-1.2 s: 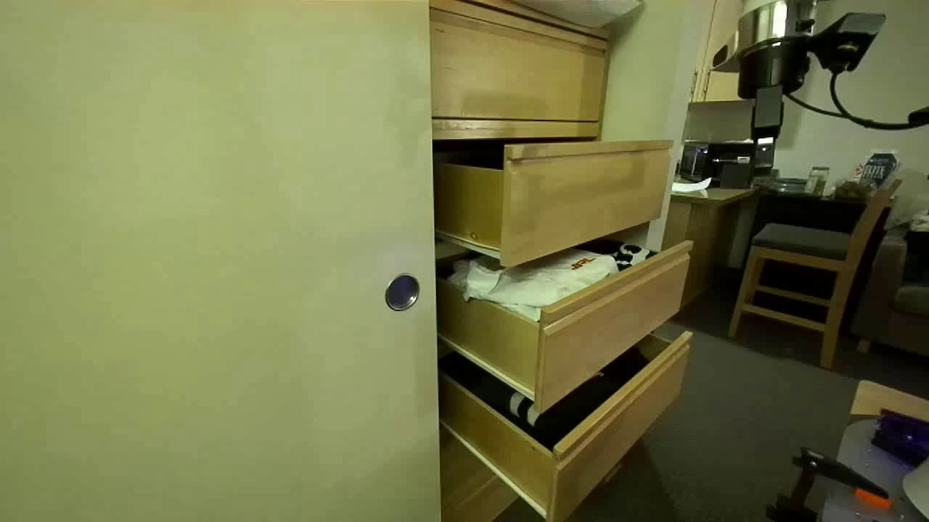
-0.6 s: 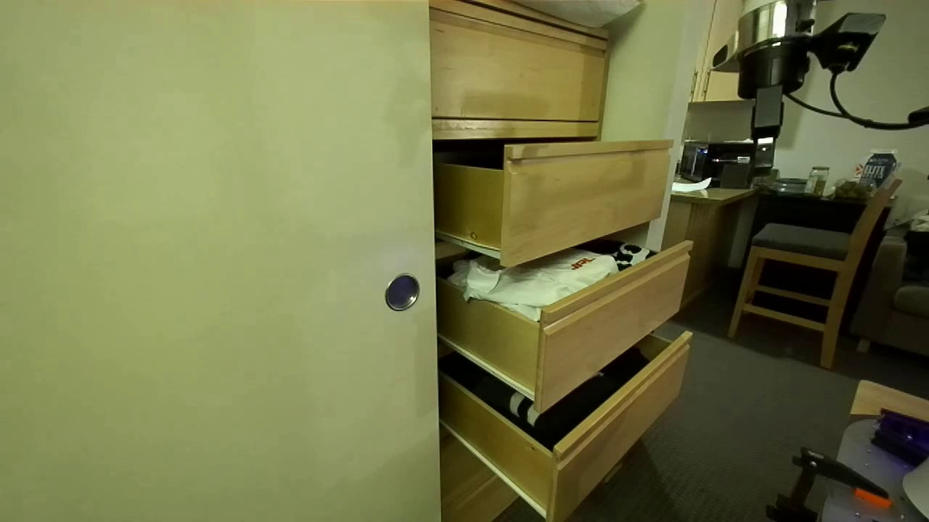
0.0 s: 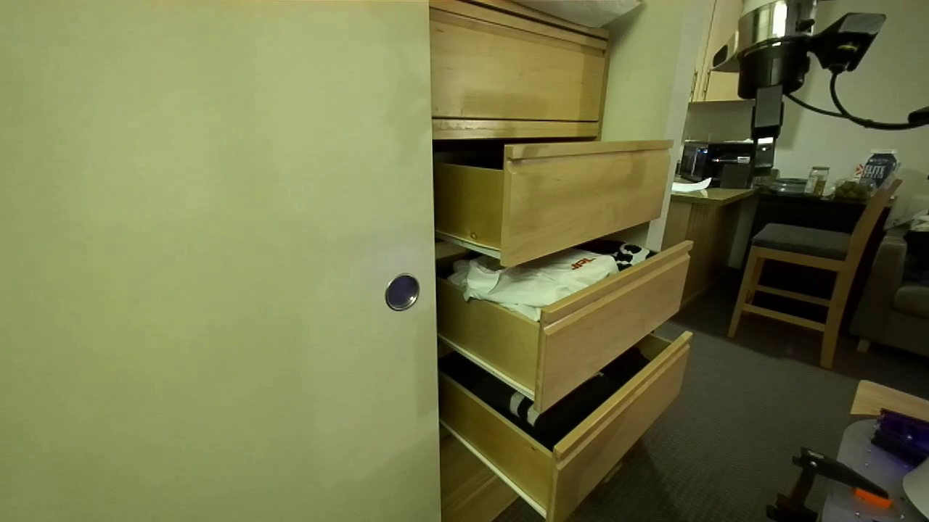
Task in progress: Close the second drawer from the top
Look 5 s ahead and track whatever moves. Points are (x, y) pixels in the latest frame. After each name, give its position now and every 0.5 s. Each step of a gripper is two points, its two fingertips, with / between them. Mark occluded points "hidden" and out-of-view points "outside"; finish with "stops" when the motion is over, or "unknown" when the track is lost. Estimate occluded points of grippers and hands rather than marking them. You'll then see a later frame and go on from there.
light wooden drawer: (549, 197) (549, 197) (549, 197) (549, 197) (549, 197) (549, 197) (549, 197) (546, 197) (543, 196) (537, 195) (525, 192)
gripper: (763, 176)/(762, 170) (761, 176)/(761, 171) (742, 182)/(738, 182) (724, 196)/(715, 201) (702, 201)/(689, 207) (682, 198)/(669, 205) (662, 193)/(648, 202) (645, 191)/(632, 202) (639, 186)/(624, 196) (629, 181)/(614, 191) (609, 178)/(593, 188)

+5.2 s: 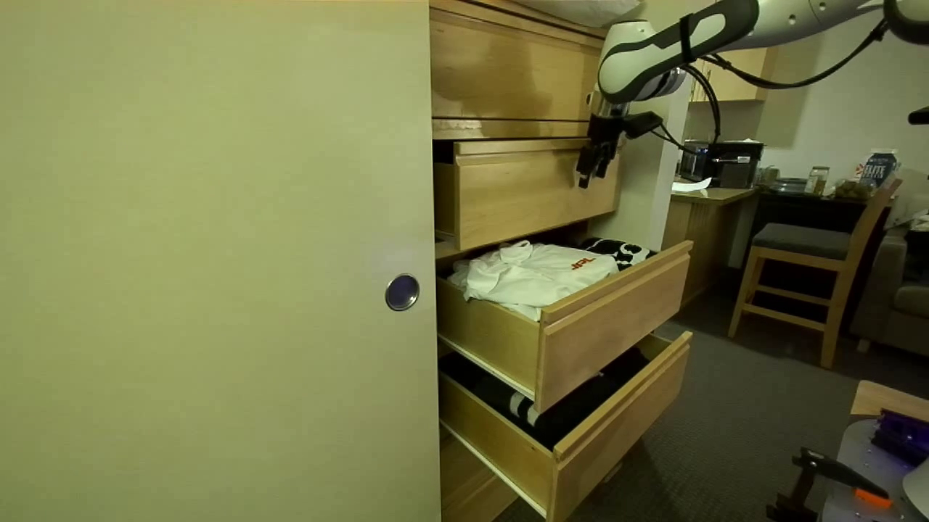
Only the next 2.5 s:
gripper: (600, 178)/(584, 187) (580, 177)/(564, 186) (579, 182)/(562, 190) (612, 183)/(596, 190) (648, 186)/(633, 193) (681, 216)/(669, 226)

